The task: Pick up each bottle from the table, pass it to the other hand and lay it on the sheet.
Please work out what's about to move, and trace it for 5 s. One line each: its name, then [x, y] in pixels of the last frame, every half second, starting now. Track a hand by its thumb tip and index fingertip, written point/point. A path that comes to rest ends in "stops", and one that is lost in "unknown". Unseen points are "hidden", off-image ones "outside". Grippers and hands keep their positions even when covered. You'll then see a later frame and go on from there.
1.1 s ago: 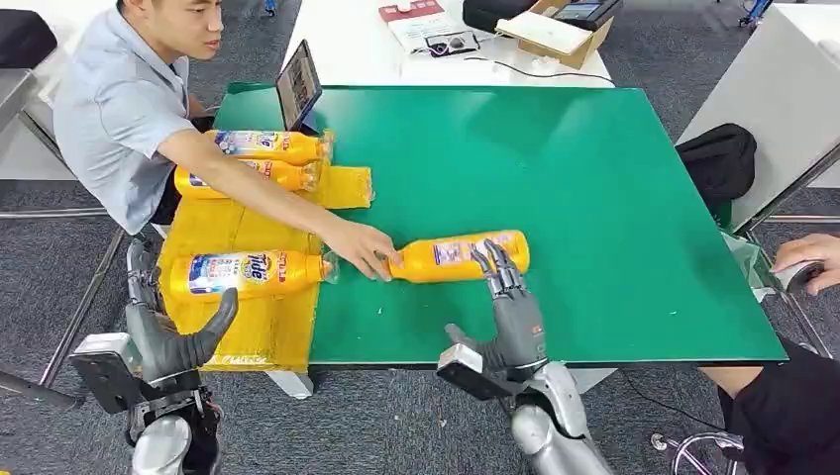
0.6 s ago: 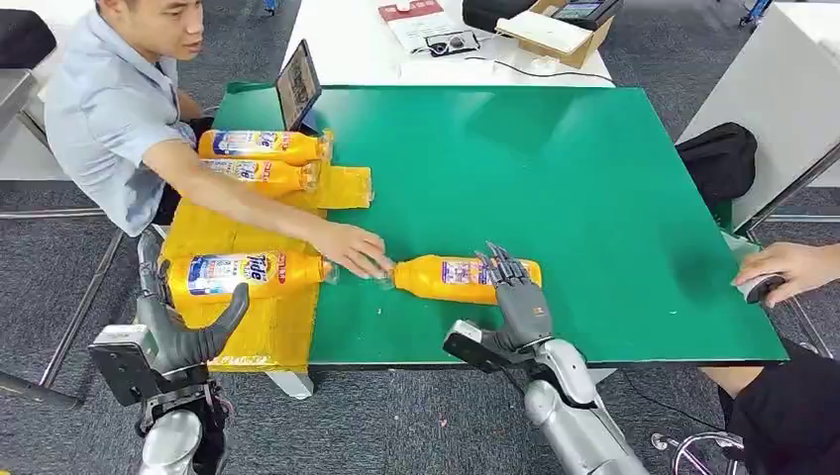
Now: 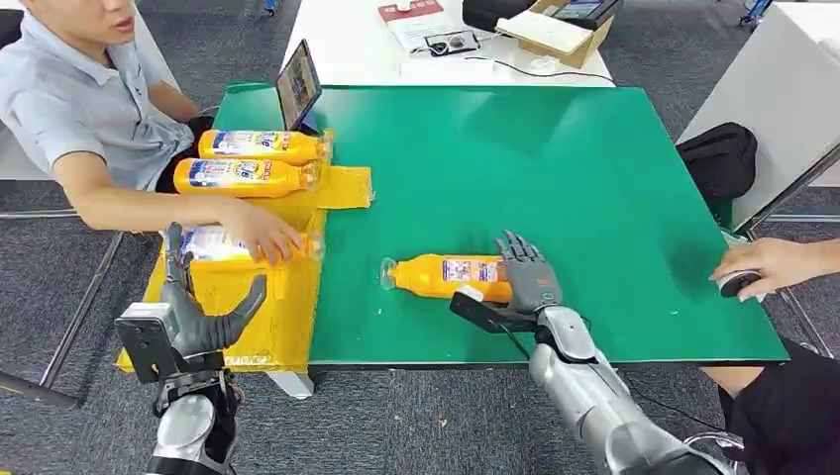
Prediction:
orange detergent bottle: [463, 277] [462, 276] [459, 271] [439, 258] [410, 240] [333, 274] [296, 300] [271, 320] [242, 321] [252, 281] [274, 245]
orange detergent bottle: [239, 247] [236, 207] stops
black and silver computer mouse: [742, 282] [734, 297] [753, 296] hidden hidden hidden hidden hidden hidden hidden hidden
left robot hand: [261, 277]/[175, 226] [274, 278]/[196, 223] [281, 278]/[205, 220] [297, 300]/[233, 235] [317, 337]/[272, 261] [339, 357]/[289, 284] [334, 357]/[300, 287] [323, 353]/[310, 285] [297, 351]/[284, 286] [305, 300]/[279, 259] [296, 267]/[254, 231]
right robot hand: [475, 297]/[499, 240] [478, 293]/[497, 240] [479, 290]/[490, 248] [456, 294]/[473, 251] [417, 303]/[453, 250] [361, 336]/[387, 269] [334, 357]/[352, 286] [316, 374]/[328, 301] [307, 393]/[324, 304] [304, 416]/[316, 314] [302, 401]/[316, 310]
left person's right hand: [294, 235]/[304, 248] [273, 180]/[297, 205] [265, 228]/[275, 239] [263, 230]/[269, 240] [261, 231]/[268, 240] [257, 230]/[264, 241] [223, 236]/[232, 252] [183, 245]/[193, 265] [167, 244]/[179, 259] stops
right person's hand: [740, 298]/[713, 278] [735, 311]/[711, 299] [760, 308]/[731, 299] [796, 324]/[771, 315] [828, 356]/[813, 341] outside outside [835, 428]/[818, 405] [837, 414]/[825, 395] outside outside

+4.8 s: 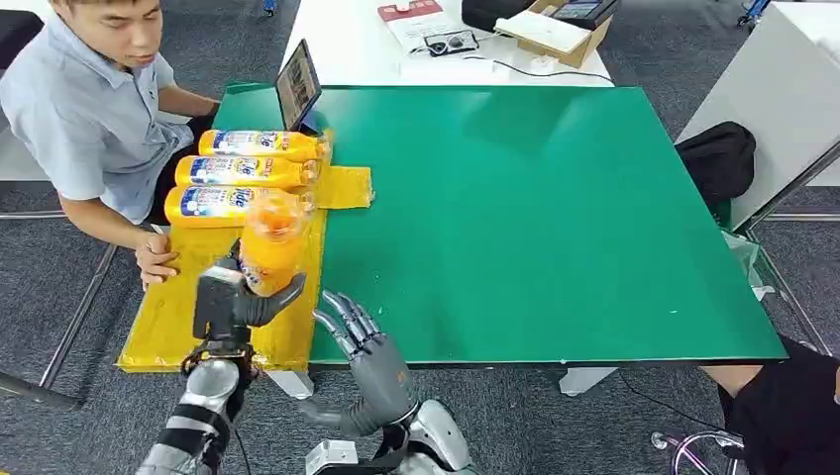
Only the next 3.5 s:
orange detergent bottle: [272, 245] [277, 245] [252, 266] [267, 269] [283, 272] stops
left robot hand: [302, 277]/[249, 236] [286, 252]/[260, 224] [280, 266]/[249, 240] [296, 266]/[260, 225] [312, 265]/[271, 211] [294, 286]/[235, 228] [270, 308]/[196, 251] [273, 304]/[196, 243]
right robot hand: [301, 405]/[315, 314] [303, 394]/[318, 306] [303, 396]/[318, 307] [315, 381]/[337, 293] [326, 366]/[357, 280] [390, 339]/[452, 267] [459, 312]/[550, 262] [451, 312]/[538, 262]
left person's right hand: [167, 243]/[178, 256] [165, 241]/[177, 256] [165, 241]/[176, 255] [166, 241]/[177, 255] [166, 241]/[178, 255] [190, 169]/[197, 164] [249, 93]/[258, 85] [272, 115]/[286, 123]

